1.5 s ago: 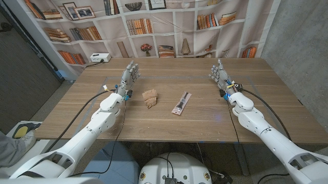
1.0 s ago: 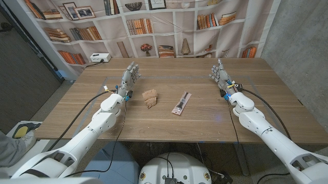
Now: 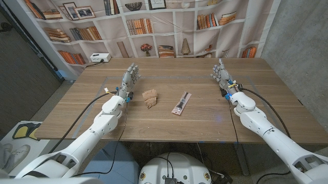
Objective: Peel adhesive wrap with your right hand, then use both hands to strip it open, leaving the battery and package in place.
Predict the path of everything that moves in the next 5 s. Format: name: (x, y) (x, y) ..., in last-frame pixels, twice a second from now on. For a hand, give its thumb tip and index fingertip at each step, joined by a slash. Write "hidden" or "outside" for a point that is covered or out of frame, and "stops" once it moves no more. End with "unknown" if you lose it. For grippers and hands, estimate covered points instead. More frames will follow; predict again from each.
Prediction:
left robot hand: (133, 63)/(137, 66) (134, 63)/(138, 65) (135, 62)/(138, 64) (136, 62)/(138, 64) (137, 62)/(139, 63) (139, 63)/(139, 63) (143, 65)/(141, 64) (147, 68)/(144, 64) (149, 68)/(145, 63) (151, 70)/(146, 61) (150, 72)/(146, 61)
right robot hand: (220, 59)/(215, 65) (221, 57)/(216, 64) (223, 56)/(217, 63) (224, 55)/(218, 62) (225, 56)/(219, 62) (225, 55)/(220, 62) stops

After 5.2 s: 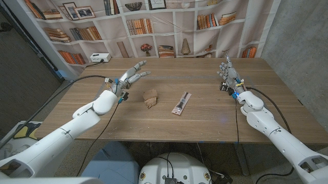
left robot hand: (150, 73)/(146, 61) (149, 74)/(144, 60) (149, 75)/(143, 59) (148, 76)/(143, 59) (147, 77)/(143, 60) (146, 78)/(143, 61) (144, 79)/(143, 62) (142, 80)/(143, 63) (143, 81)/(144, 64) (143, 82)/(147, 65) (141, 83)/(145, 66)

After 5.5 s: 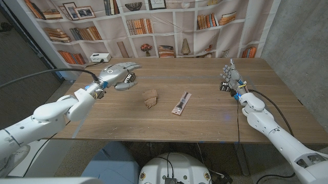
left robot hand: (137, 83)/(142, 66) (136, 86)/(142, 71) (135, 88)/(142, 74) (134, 89)/(142, 76) (134, 90)/(143, 78) (133, 92)/(143, 80) (132, 94)/(142, 83) (131, 95)/(142, 85) (131, 95)/(143, 86) stops

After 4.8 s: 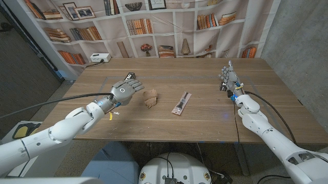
left robot hand: (133, 96)/(144, 87) (134, 96)/(145, 87) (135, 96)/(145, 87) (136, 97)/(146, 88) (137, 97)/(148, 88) (138, 98)/(149, 88) (140, 98)/(151, 89) (143, 99)/(153, 89) (144, 99)/(154, 90) stops

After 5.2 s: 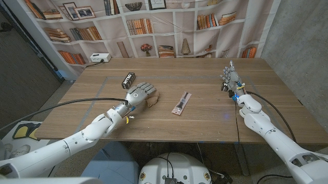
robot's left hand: (147, 89) (149, 89) (151, 89) (153, 90) (154, 91) (153, 92) (151, 93) (150, 93) (150, 91) (150, 89) (149, 84)

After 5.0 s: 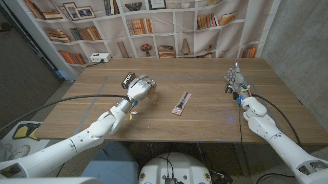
tan adhesive wrap roll: (151, 94) (150, 87) (151, 81) (152, 73) (155, 67) (157, 63) (160, 59) (163, 57) (165, 54) (166, 51) (167, 51)
left robot hand: (148, 94)/(155, 88) (147, 88)/(154, 82) (148, 82)/(154, 76) (149, 74)/(156, 68) (152, 68)/(159, 60) (154, 64)/(162, 55) (156, 61)/(165, 48) (157, 59)/(167, 43) (159, 57)/(168, 38) (159, 56)/(168, 33) (160, 57)/(164, 30)

